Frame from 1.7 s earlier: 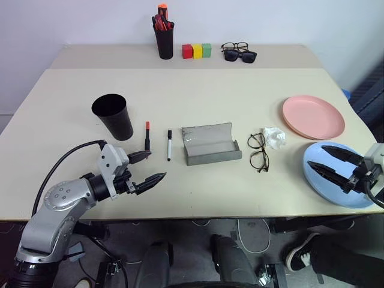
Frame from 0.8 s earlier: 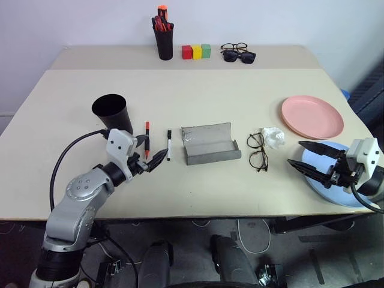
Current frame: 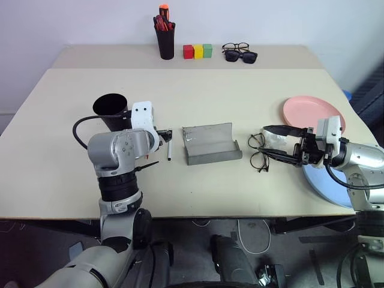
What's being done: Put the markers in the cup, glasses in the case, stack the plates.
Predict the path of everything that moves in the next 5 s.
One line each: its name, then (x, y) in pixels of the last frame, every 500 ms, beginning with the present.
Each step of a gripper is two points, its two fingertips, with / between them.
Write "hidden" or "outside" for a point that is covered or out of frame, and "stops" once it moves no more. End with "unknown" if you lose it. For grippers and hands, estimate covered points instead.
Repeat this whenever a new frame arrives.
white marker with black cap: (169, 145) (169, 145) (169, 145) (169, 145) (157, 111) (145, 76) (111, 59) (95, 74) hidden hidden hidden
red and black marker: (148, 140) (149, 140) (150, 139) (151, 139) (151, 139) (151, 139) (153, 139) (155, 138) (156, 138) (154, 138) (151, 139)
left gripper: (140, 130)/(166, 134) (147, 134)/(168, 137) (154, 139)/(169, 140) (162, 142)/(170, 142) (152, 106)/(159, 106) (143, 69)/(148, 69) (109, 51)/(113, 51) (92, 66)/(97, 65) (111, 79)/(132, 80) (126, 101)/(159, 102) (136, 128)/(158, 127)
right gripper: (262, 127)/(257, 149) (263, 128)/(257, 149) (264, 129)/(258, 150) (265, 129)/(259, 151) (266, 126)/(259, 147) (267, 123)/(260, 143) (266, 119)/(258, 139) (266, 117)/(257, 137) (269, 118)/(260, 138) (273, 120)/(265, 139) (277, 122)/(268, 140)

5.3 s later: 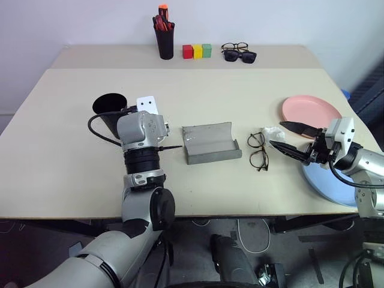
red and black marker: hidden hidden (166, 130) (134, 100) (112, 88) (122, 109) (122, 114) stops
gray glasses case: (211, 144) (212, 144) (212, 144) (212, 144) (212, 144) (213, 144) (213, 144) (215, 140) (208, 153) (202, 158) (202, 158)
left gripper: (144, 136)/(158, 134) (152, 136)/(160, 134) (163, 126)/(168, 126) (130, 96)/(135, 96) (108, 84)/(118, 84) (174, 102)/(192, 114) (201, 138)/(210, 154) (212, 155)/(214, 160) (202, 169)/(204, 173) (197, 170)/(200, 188) (192, 164)/(196, 186)
right gripper: (278, 122)/(269, 141) (281, 124)/(271, 142) (281, 123)/(271, 142) (269, 118)/(261, 139) (259, 115)/(253, 136) (280, 130)/(272, 149) (295, 145)/(283, 161) (302, 152)/(288, 166) (297, 149)/(284, 164) (293, 154)/(280, 164) (279, 152)/(269, 160)

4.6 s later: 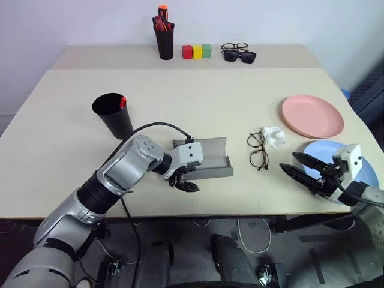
thin round-framed glasses: (259, 151) (258, 151) (258, 151) (260, 151) (259, 151) (256, 144) (235, 137) (205, 145) (195, 155) (202, 164) (206, 164)
left gripper: (197, 169)/(200, 190) (191, 162)/(194, 185) (184, 156)/(188, 179) (182, 158)/(188, 187) (185, 161)/(190, 194) (187, 160)/(192, 193) (178, 157)/(183, 190) (160, 159)/(163, 192) (154, 164)/(154, 197) (160, 152)/(163, 178) (183, 126)/(186, 128)
right gripper: (292, 154)/(279, 164) (276, 152)/(267, 159) (261, 150)/(255, 154) (253, 150)/(251, 152) (254, 148)/(252, 151) (253, 140)/(252, 143) (234, 134)/(232, 137) (203, 142)/(202, 146) (193, 150)/(192, 158) (213, 151)/(214, 176) (275, 171)/(264, 195)

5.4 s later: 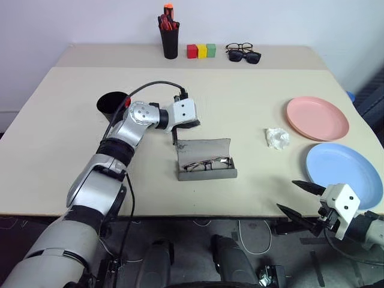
red and black marker: (124, 113) (123, 112) (123, 112) (123, 113) (124, 113) (124, 113) (124, 113) (115, 116) (115, 116) (116, 115) (112, 116)
gray glasses case: (206, 160) (206, 166) (206, 167) (206, 167) (206, 167) (206, 167) (206, 167) (200, 167) stops
blue plate: (344, 176) (344, 175) (344, 175) (343, 175) (344, 175) (341, 162) (344, 160) (340, 94) (301, 98) stops
pink plate: (317, 119) (317, 118) (317, 117) (316, 117) (316, 117) (313, 112) (309, 106) (299, 101) (300, 101) (301, 101) (297, 100)
crumpled white tissue: (277, 138) (277, 137) (277, 137) (276, 137) (276, 137) (276, 137) (276, 137) (268, 133) (269, 134) (269, 134) (265, 133)
left gripper: (199, 121)/(200, 124) (197, 151)/(198, 154) (212, 145)/(213, 148) (234, 125)/(235, 128) (219, 141)/(218, 170) (218, 139)/(217, 169) (221, 137)/(221, 167) (217, 131)/(221, 161) (198, 131)/(206, 159) (196, 132)/(205, 159) (193, 128)/(200, 154)
right gripper: (292, 181)/(276, 203) (296, 181)/(280, 204) (308, 170)/(289, 191) (319, 158)/(297, 175) (311, 167)/(292, 181) (311, 170)/(307, 172) (317, 165)/(313, 167) (313, 104)/(309, 107) (284, 103)/(280, 107) (289, 113)/(272, 123) (274, 130)/(267, 134)

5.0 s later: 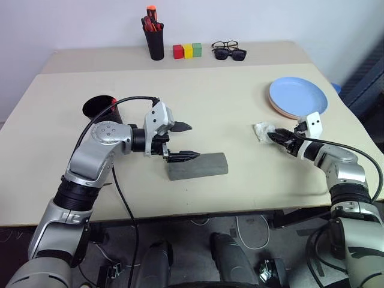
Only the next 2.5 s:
crumpled white tissue: (265, 133) (268, 115) (284, 102) (295, 106) (288, 106) (293, 107)
left gripper: (193, 128)/(200, 154) (191, 127)/(200, 154) (180, 134)/(191, 159) (164, 143)/(179, 167) (134, 151)/(156, 169) (131, 143)/(153, 160)
right gripper: (274, 130)/(267, 134) (278, 113)/(274, 116) (297, 93)/(286, 99) (314, 88)/(294, 99) (346, 149)/(330, 164) (335, 143)/(318, 154)

